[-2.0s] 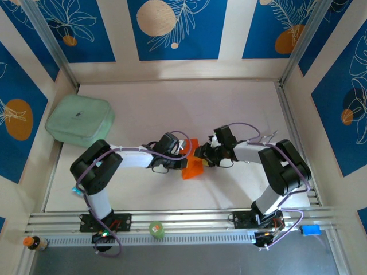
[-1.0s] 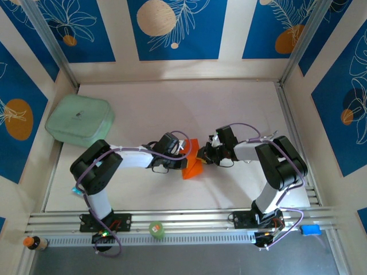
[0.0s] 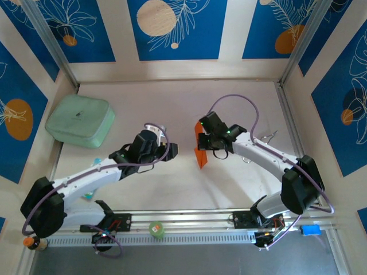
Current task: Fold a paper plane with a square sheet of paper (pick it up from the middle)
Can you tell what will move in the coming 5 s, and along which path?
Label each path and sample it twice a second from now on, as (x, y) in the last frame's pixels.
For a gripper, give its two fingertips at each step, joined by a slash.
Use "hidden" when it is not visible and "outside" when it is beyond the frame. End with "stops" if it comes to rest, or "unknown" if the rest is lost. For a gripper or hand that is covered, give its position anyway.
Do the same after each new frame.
orange sheet of paper: (201, 144) (199, 149) (195, 153) (190, 155) stops
robot's left gripper: (165, 145)/(176, 147) (141, 145)/(158, 145) (129, 148)/(149, 147) (140, 152)/(149, 152) (168, 157)/(171, 157) (177, 160)/(181, 159) (176, 161)/(182, 160) (178, 160)/(183, 158) (180, 161)/(183, 159) (181, 160)/(184, 159) (183, 158)/(184, 157)
robot's right gripper: (204, 143)/(204, 143) (209, 143)/(209, 143) (186, 150)/(188, 149) (185, 146)/(191, 147) (202, 152)/(203, 153) (197, 156)/(198, 157) stops

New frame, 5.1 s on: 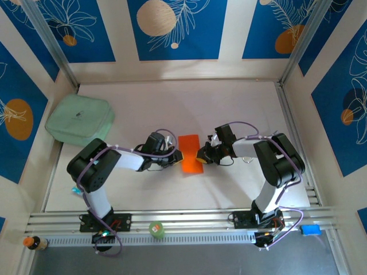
orange sheet of paper: (190, 154) (189, 156) (188, 157) (187, 157) (186, 157) (186, 157) (186, 157) (186, 157) (185, 158) (184, 160) (183, 161)
robot's left gripper: (183, 159)/(184, 158) (181, 161)/(181, 161) (179, 160)/(179, 160) (178, 161)/(178, 161) (178, 160)/(178, 160) (178, 160)/(178, 160) (178, 160)/(178, 160) (178, 160)/(178, 160) (174, 162)/(178, 159) (163, 157)/(169, 153) (168, 154)/(171, 153)
robot's right gripper: (197, 158)/(198, 159) (194, 153)/(200, 156) (185, 158)/(193, 155) (176, 176)/(182, 166) (177, 177)/(182, 168) (179, 173)/(183, 166) (181, 172)/(183, 167) (182, 171)/(183, 169) (183, 171)/(184, 170) (181, 168)/(182, 168) (178, 174)/(178, 174)

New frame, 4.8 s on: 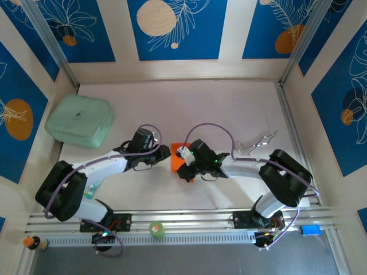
robot's left gripper: (165, 156)/(169, 154) (178, 150)/(179, 149) (182, 154)/(183, 154) stops
robot's right gripper: (178, 172)/(178, 172) (181, 174)/(181, 174) (181, 172)/(181, 172) (183, 169)/(183, 169) (188, 168)/(188, 168) (190, 167)/(190, 167) stops

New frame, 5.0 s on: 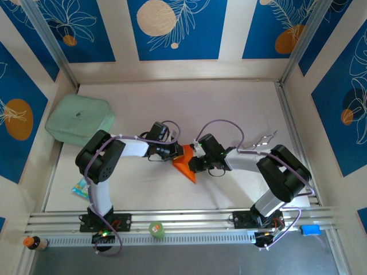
robot's left gripper: (183, 155)/(184, 155) (183, 155)/(184, 155) (183, 155)/(184, 155) (183, 155)/(184, 154) (181, 146)/(182, 145) (185, 160)/(185, 160) (184, 164)/(184, 164) (184, 165)/(184, 165) stops
robot's right gripper: (190, 166)/(191, 166) (191, 166)/(191, 166) (191, 167)/(191, 167) (191, 167)/(191, 167) (190, 167)/(190, 167) (190, 166)/(190, 166) (190, 166)/(190, 166) (190, 166)/(190, 166) (190, 166)/(190, 166) (189, 164)/(193, 164) (183, 170)/(183, 170)

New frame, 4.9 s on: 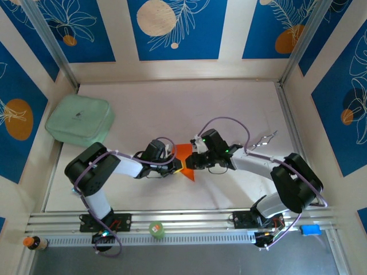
robot's left gripper: (183, 168)/(183, 168) (183, 167)/(183, 167) (183, 167)/(183, 167) (184, 167)/(184, 167) (184, 167)/(184, 167) (184, 167)/(184, 167) (184, 166)/(184, 166) (185, 170)/(185, 170) (179, 165)/(179, 165) (172, 161)/(172, 161) (180, 162)/(181, 162)
robot's right gripper: (186, 165)/(186, 165) (181, 173)/(181, 173) (187, 177)/(188, 177) (193, 182)/(193, 182) (185, 170)/(185, 170) (189, 177)/(189, 177) stops

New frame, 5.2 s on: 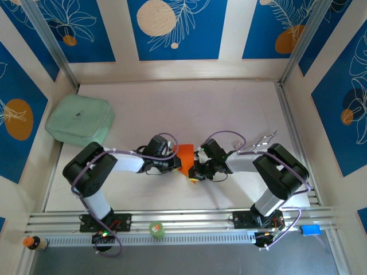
robot's left gripper: (181, 166)/(181, 166) (181, 166)/(181, 166) (181, 166)/(181, 166) (181, 166)/(181, 166) (181, 166)/(181, 166) (181, 165)/(181, 165) (181, 165)/(181, 165) (181, 165)/(181, 165) (180, 166)/(181, 166) (188, 172)/(188, 172) (184, 169)/(184, 169)
robot's right gripper: (189, 178)/(189, 178) (185, 170)/(185, 170) (187, 173)/(187, 173) (184, 171)/(184, 171) (193, 178)/(193, 178) (196, 179)/(196, 179) (195, 181)/(195, 181) (196, 177)/(196, 177) (192, 176)/(192, 176) stops

